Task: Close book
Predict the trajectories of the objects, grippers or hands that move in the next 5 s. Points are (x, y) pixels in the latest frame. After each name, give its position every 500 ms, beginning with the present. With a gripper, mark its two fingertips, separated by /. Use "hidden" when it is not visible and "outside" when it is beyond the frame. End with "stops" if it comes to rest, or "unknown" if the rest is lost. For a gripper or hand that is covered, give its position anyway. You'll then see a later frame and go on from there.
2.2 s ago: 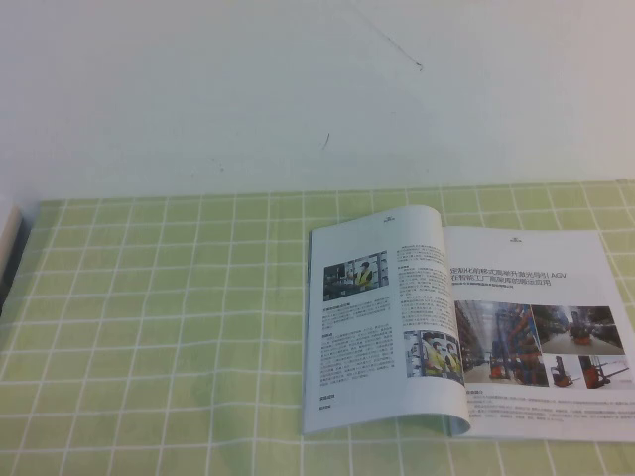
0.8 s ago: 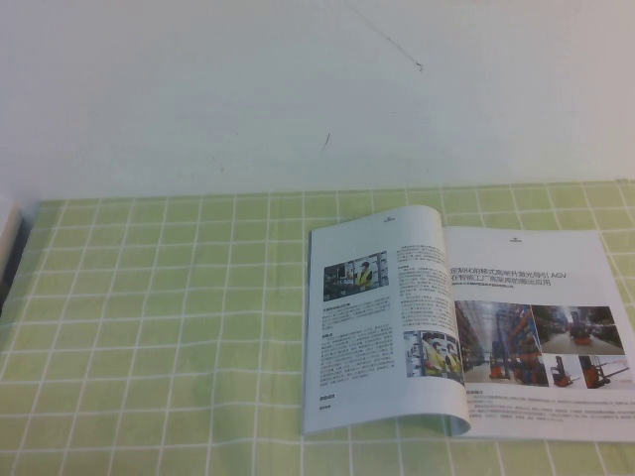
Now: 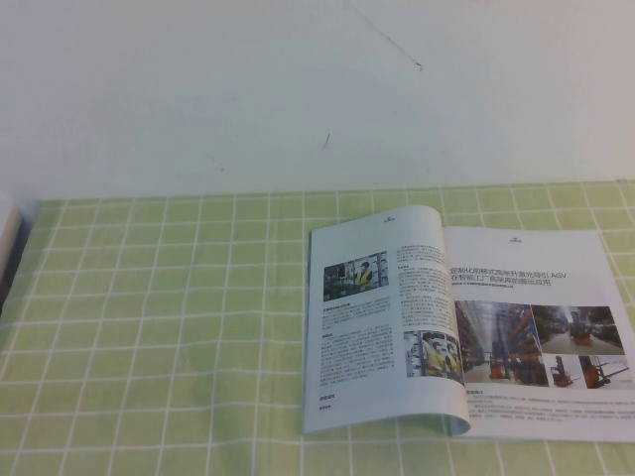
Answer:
magazine-style book: (466, 329) (466, 329) (466, 329) (466, 329) (466, 329) (469, 329) (472, 329) (487, 329) (475, 328) stops
left gripper: outside outside outside outside (308, 272)/(315, 278) (313, 281)/(319, 287) (317, 290)/(324, 297) (416, 267)/(423, 273) (474, 214)/(481, 221) (410, 148)/(417, 156) (298, 139)/(305, 148)
right gripper: outside outside outside outside (602, 374)/(609, 388) (603, 375)/(610, 389) (603, 376)/(610, 390) (609, 346)/(617, 360) (615, 316)/(623, 330) outside outside

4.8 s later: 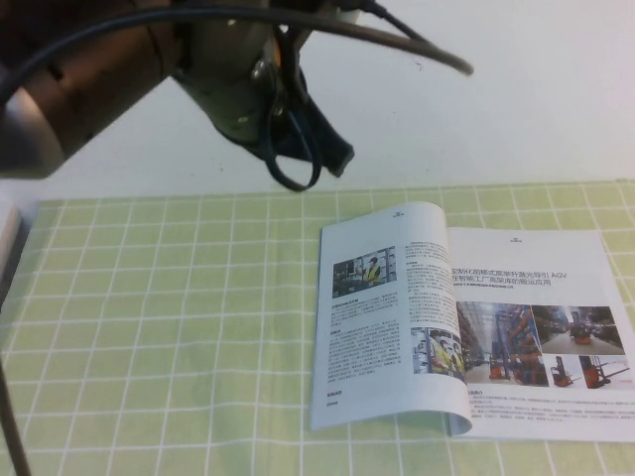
magazine-style book: (471, 327) (471, 327) (471, 327) (492, 326) (520, 325) (533, 327) stops
left gripper: (296, 89)/(304, 99) (301, 214)/(308, 222) (312, 273)/(318, 280) (361, 290)/(368, 297) (433, 273)/(440, 280) (501, 236)/(508, 244) (514, 124)/(522, 132) (348, 55)/(357, 65) (234, 174)/(246, 184) (207, 219)/(220, 230) (202, 246)/(215, 257)

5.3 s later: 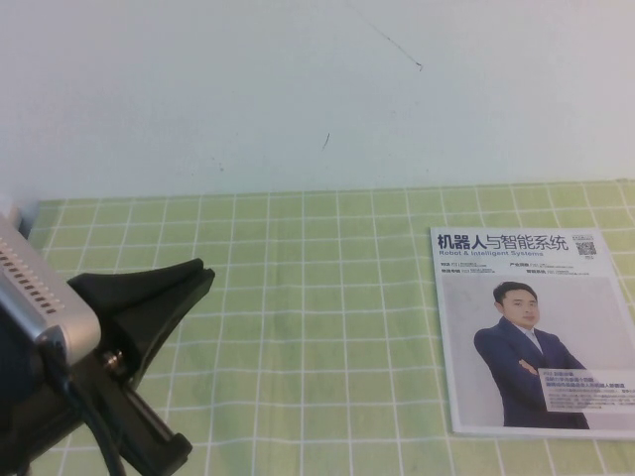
left gripper: (199, 262)/(212, 273) (177, 290)/(190, 300) (160, 313)/(173, 321) outside outside outside outside outside outside outside outside

